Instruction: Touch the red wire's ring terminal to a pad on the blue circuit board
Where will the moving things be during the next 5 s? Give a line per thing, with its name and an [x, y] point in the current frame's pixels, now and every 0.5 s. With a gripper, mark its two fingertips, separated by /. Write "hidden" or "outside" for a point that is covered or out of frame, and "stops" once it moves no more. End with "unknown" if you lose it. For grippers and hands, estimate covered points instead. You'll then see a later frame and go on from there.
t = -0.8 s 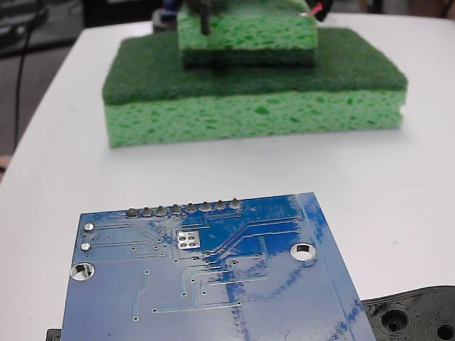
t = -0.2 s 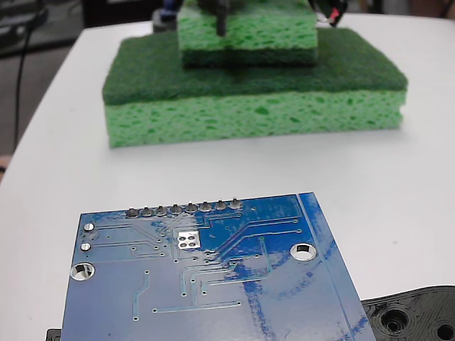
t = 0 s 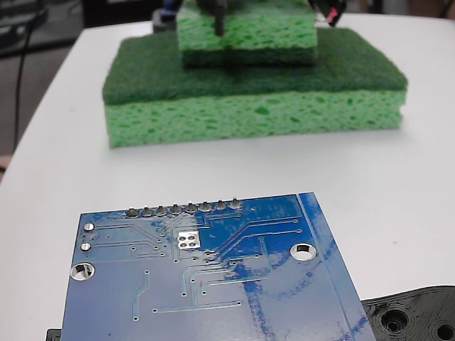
red wire with ring terminal: [329, 16] hidden hidden hidden hidden [247, 82] [233, 121] [227, 151] [217, 166] [208, 181] [203, 190]
black gripper: [220, 35]/[333, 25] outside outside outside outside [58, 116]/[257, 41] [48, 152]/[239, 65] [46, 177]/[234, 90] [44, 188]/[226, 105] [41, 200]/[218, 120] [40, 207]/[213, 129]

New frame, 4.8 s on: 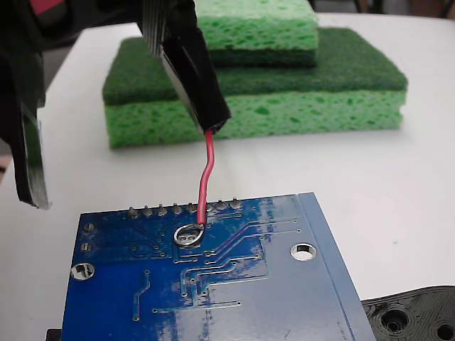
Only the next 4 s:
red wire with ring terminal: [203, 190] hidden hidden hidden hidden [264, 22] stops
black gripper: [40, 207]/[213, 129] outside outside outside [179, 0]/[300, 2] [171, 19]/[292, 20] [166, 32]/[287, 33] stops

